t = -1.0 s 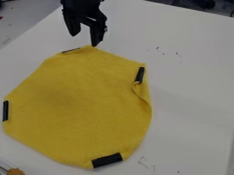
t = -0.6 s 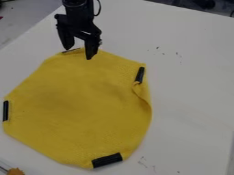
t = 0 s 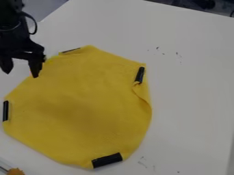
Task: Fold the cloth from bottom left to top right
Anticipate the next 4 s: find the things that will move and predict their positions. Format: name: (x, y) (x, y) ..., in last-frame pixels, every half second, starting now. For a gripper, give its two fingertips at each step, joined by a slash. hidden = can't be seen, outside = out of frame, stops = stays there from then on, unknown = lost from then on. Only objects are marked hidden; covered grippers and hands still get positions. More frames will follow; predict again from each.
yellow cloth with black tape: (82, 107) (82, 107) (82, 107) (82, 107) (77, 107) (71, 106) (71, 105) (85, 103) (89, 103)
black robot gripper: (7, 73)/(35, 77) (1, 91)/(12, 95) (0, 99)/(8, 103) (0, 105)/(9, 109) (0, 99)/(6, 102) (0, 90)/(2, 92) (0, 81)/(4, 82) (53, 78)/(57, 79) (79, 83)/(83, 84)

